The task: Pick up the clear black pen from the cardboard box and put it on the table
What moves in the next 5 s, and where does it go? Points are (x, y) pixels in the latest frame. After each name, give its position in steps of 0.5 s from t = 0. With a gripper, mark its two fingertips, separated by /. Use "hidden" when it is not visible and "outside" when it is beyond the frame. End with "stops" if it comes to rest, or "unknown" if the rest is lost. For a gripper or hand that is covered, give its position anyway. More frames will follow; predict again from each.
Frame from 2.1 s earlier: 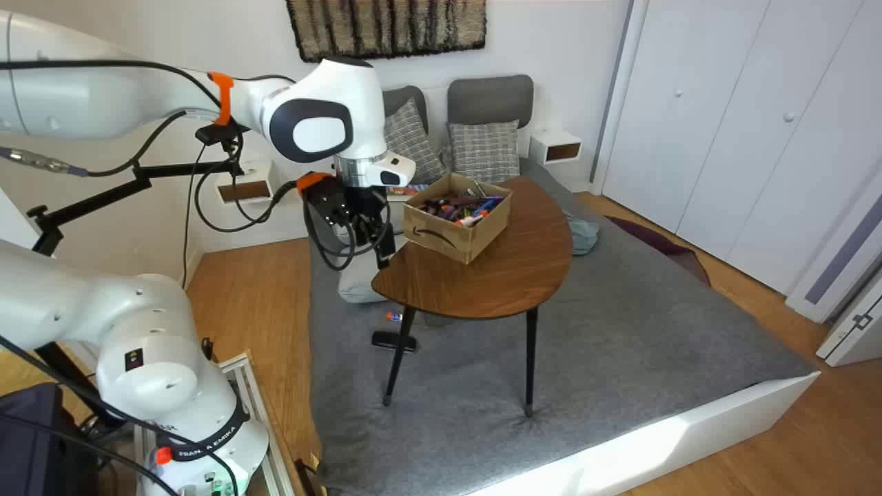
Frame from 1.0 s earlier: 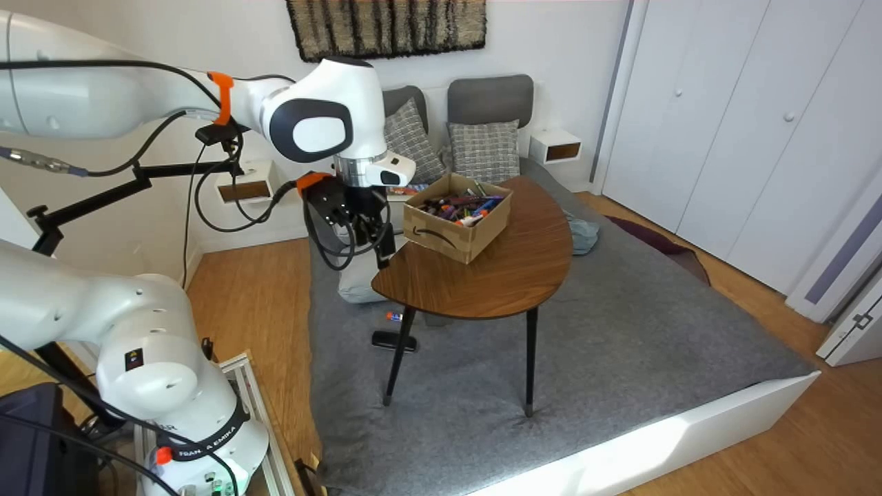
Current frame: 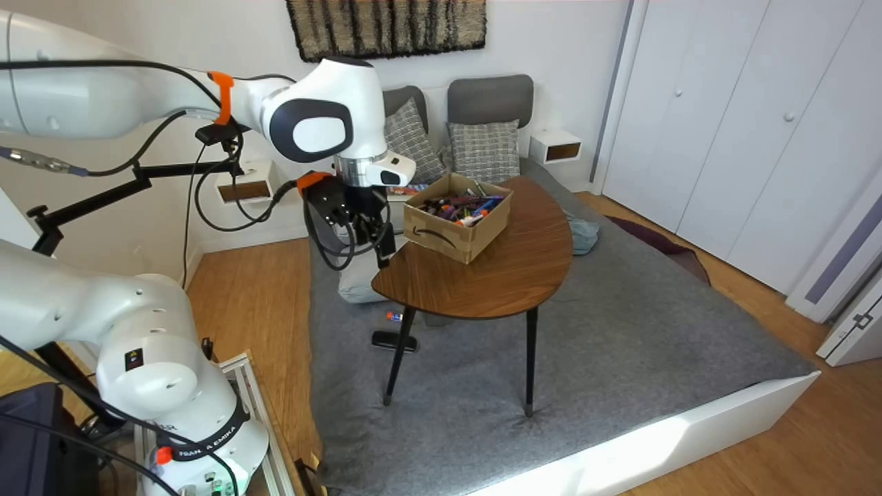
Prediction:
gripper: (385, 267)/(366, 246) (438, 223)/(416, 204) (462, 183)/(430, 174) (464, 180)/(432, 171) (463, 186)/(429, 182) (470, 192)/(436, 194) (468, 201)/(445, 203) (458, 208)/(453, 209) stops

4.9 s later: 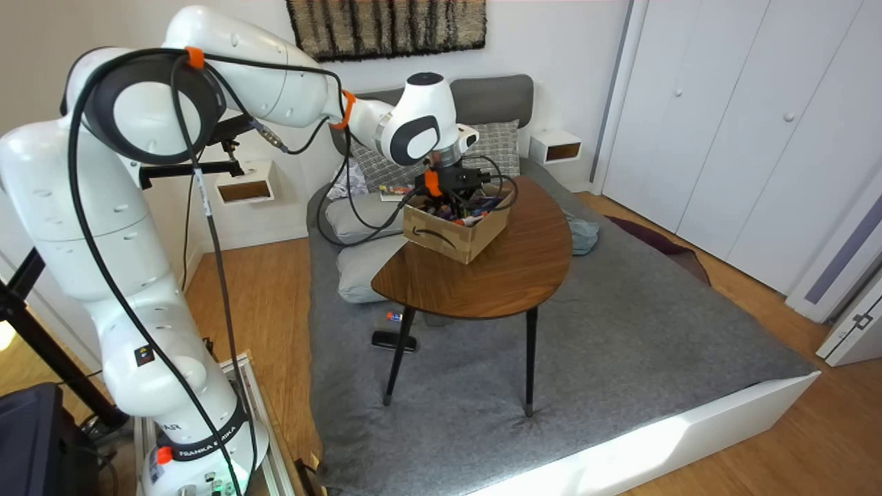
clear black pen: (458, 212) (455, 206) (444, 193) (472, 197) (509, 220) (511, 239) (500, 252) (489, 265) (501, 278) (516, 290) (522, 296)
gripper: (460, 213)/(456, 213) (453, 208)/(450, 208) (440, 197)/(437, 197) (463, 200)/(460, 199) (495, 227)/(492, 227) (498, 250)/(495, 249) (480, 262)/(477, 260) (476, 278)/(473, 276) (477, 285)/(473, 282) (489, 280)/(472, 271) (489, 276)/(472, 267)

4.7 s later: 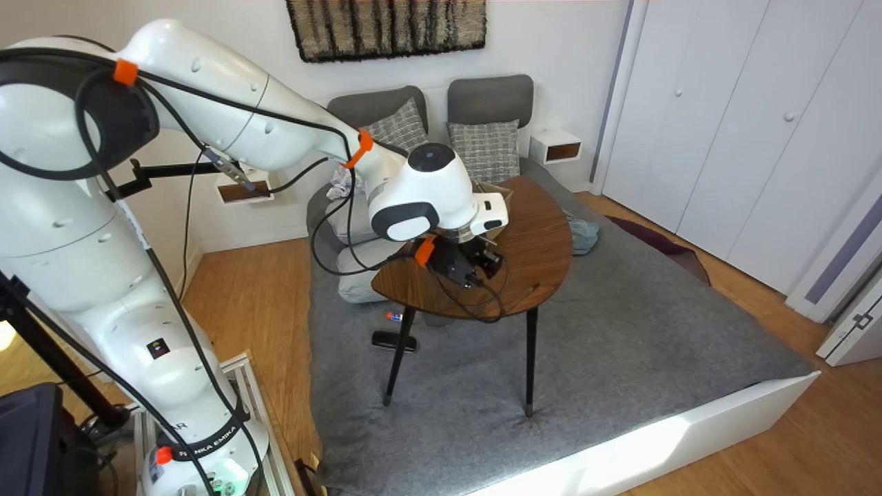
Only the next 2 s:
gripper: (491, 276)/(474, 268) (483, 274)/(462, 263) (466, 242)/(434, 225) (452, 209)/(421, 194) (449, 202)/(419, 188)

